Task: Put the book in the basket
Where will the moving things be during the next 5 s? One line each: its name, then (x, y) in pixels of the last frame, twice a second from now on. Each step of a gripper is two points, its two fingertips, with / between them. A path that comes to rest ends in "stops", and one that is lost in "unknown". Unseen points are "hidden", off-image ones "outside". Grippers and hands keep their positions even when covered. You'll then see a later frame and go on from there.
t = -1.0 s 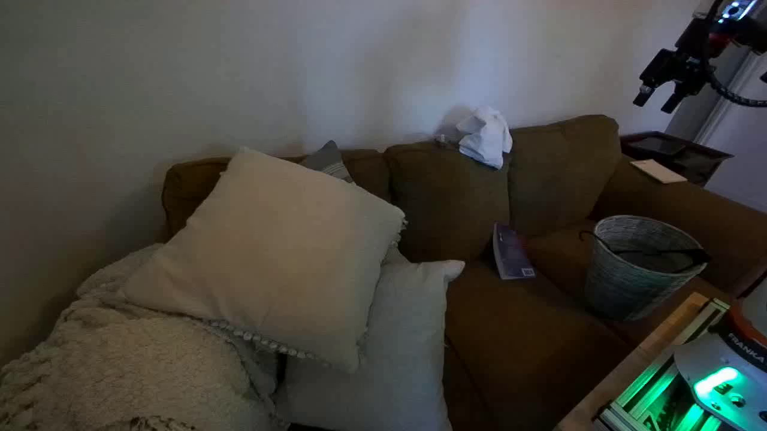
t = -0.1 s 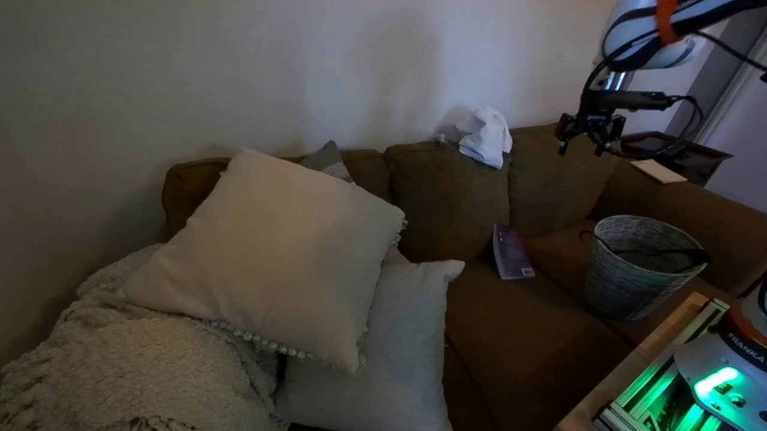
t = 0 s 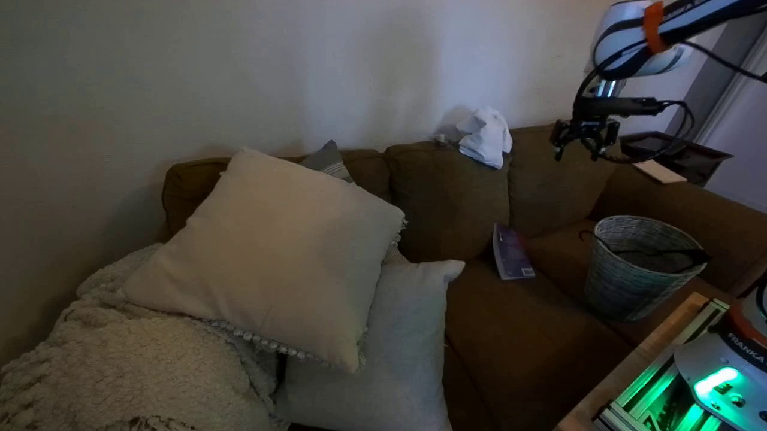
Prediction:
gripper: (592, 160)/(559, 160) (565, 193)/(535, 201) (558, 189)/(530, 199) (533, 222)/(515, 237) (527, 236)/(509, 249) (507, 229)/(492, 244) (491, 235)/(479, 250) (487, 231)/(472, 245) (502, 248)/(484, 259) (498, 241)/(480, 253) (509, 232)/(489, 243)

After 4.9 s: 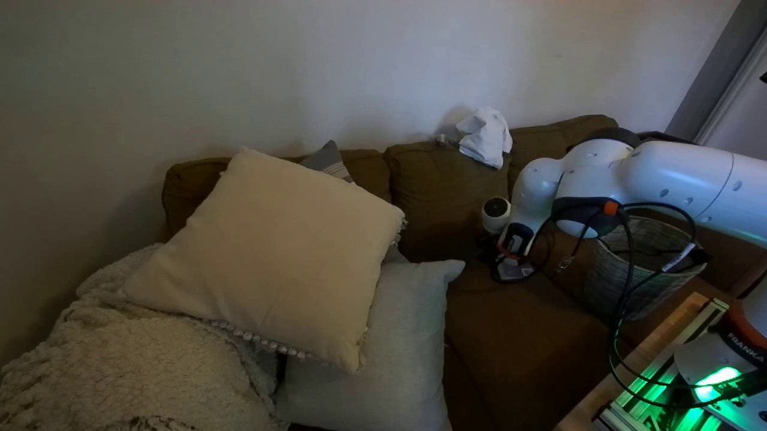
purple paperback book: (512, 251) (512, 251) (512, 251) (512, 251) (513, 251) (523, 246) (533, 240) (544, 232) hidden hidden (617, 224)
gripper: (505, 235)/(486, 245) (519, 232)/(500, 243) (511, 239)/(492, 251) (497, 239)/(479, 251) (505, 237)/(487, 249) (515, 247)/(504, 253) (519, 240)/(517, 241) (539, 217)/(536, 218) (556, 176)/(553, 176) (606, 173)/(603, 174) (644, 186)/(631, 187)

